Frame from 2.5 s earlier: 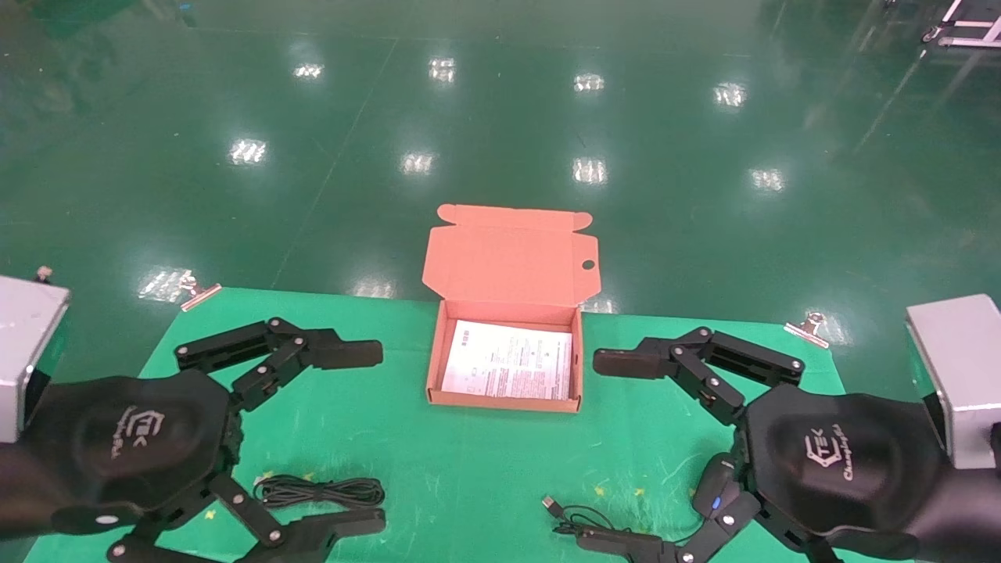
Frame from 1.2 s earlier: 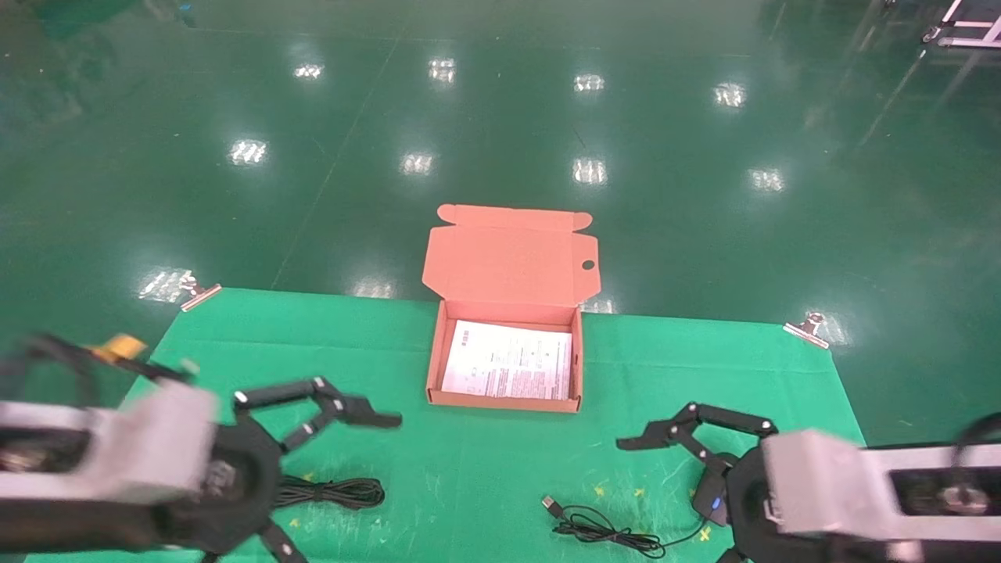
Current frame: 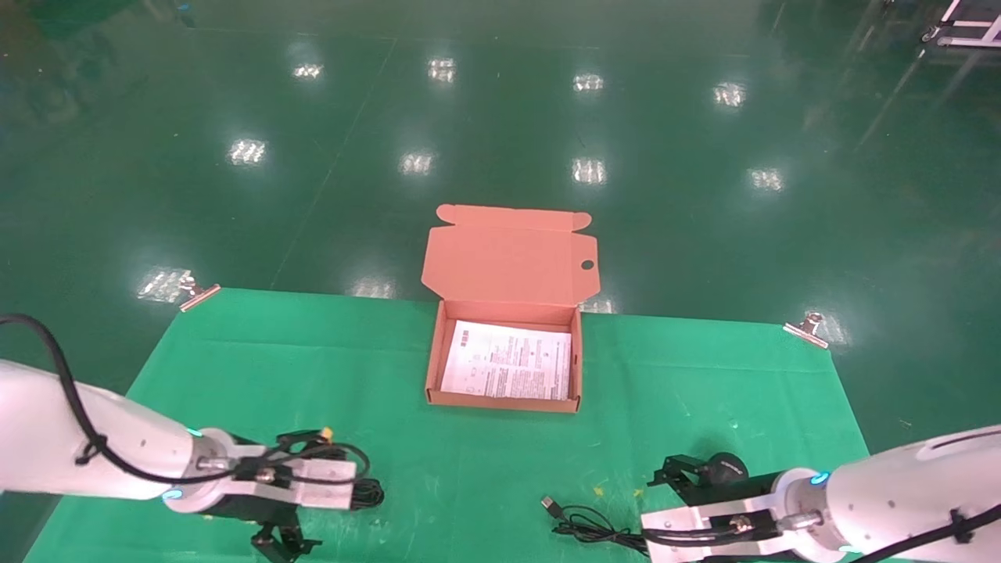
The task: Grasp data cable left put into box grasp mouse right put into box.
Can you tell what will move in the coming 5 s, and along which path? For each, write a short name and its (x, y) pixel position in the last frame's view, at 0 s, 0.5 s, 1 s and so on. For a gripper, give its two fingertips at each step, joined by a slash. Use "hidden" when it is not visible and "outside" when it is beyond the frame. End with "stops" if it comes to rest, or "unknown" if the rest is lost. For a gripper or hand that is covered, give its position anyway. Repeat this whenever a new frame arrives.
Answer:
bundled black cable: (318, 493) (318, 493) (318, 493) (318, 493) (318, 494) (321, 500) (250, 389) (330, 211) (355, 172) (322, 228) (272, 257)
black wired mouse: (718, 488) (718, 488) (718, 488) (718, 488) (718, 488) (718, 488) (738, 450) (612, 235) (579, 246) (538, 263) (494, 317)
robot's left gripper: (315, 548)/(332, 481) (324, 536)/(327, 475) (332, 531)/(333, 471) (333, 528)/(334, 474) (335, 520)/(336, 485) (330, 511)/(330, 498) (285, 399)/(284, 392) (338, 228)/(337, 221) (367, 182)/(366, 175) (332, 228)/(331, 221) (271, 268)/(270, 262)
robot's right gripper: outside/(655, 503) outside/(635, 515) outside/(628, 512) outside/(626, 517) (628, 561)/(624, 529) (630, 548)/(629, 538) (688, 417)/(689, 412) (637, 194)/(638, 188) (571, 131)/(573, 125) (532, 182)/(533, 176) (487, 259)/(488, 254)

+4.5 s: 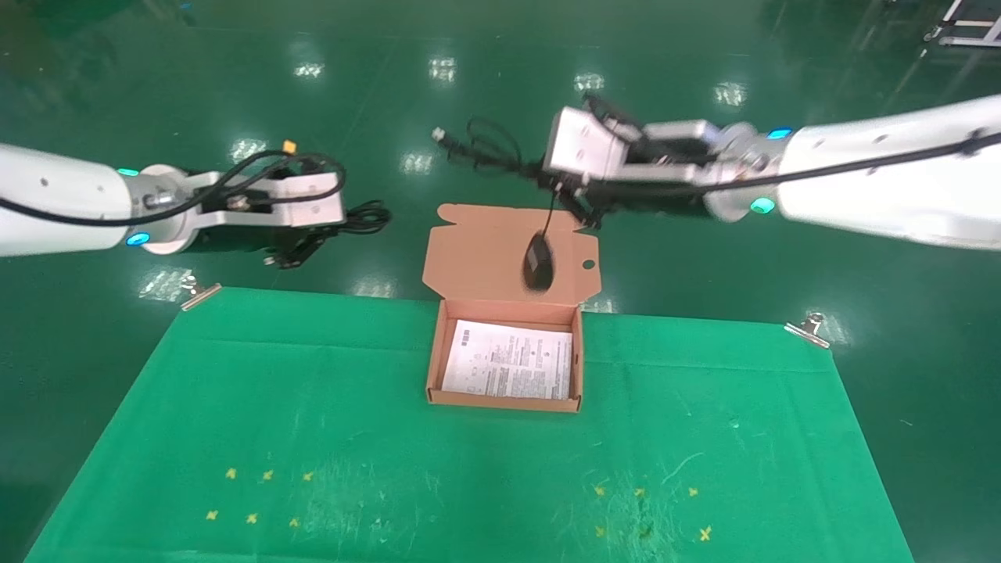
bundled black cable: (322, 228) (272, 257) (252, 269) (252, 269) (307, 274) (471, 333) (496, 336) (496, 345) stops
black wired mouse: (538, 263) (494, 317) (494, 358) (501, 374) (508, 382) stops
robot's left gripper: (332, 228)/(331, 221) (271, 268)/(270, 262) (265, 272)/(264, 265) (265, 273)/(265, 266) (326, 286)/(326, 279) (468, 322)/(470, 316) (501, 349)/(503, 343) (492, 350)/(494, 343) (469, 319)/(472, 299) (390, 228)/(386, 181) (394, 287)/(379, 229)
robot's right gripper: (532, 182)/(533, 176) (487, 259)/(488, 254) (503, 298)/(504, 294) (519, 319)/(520, 314) (549, 319)/(551, 304) (657, 291)/(668, 251) (703, 308)/(724, 244) (705, 310)/(726, 242) (708, 293)/(732, 223) (731, 235)/(755, 159) (691, 293)/(713, 220)

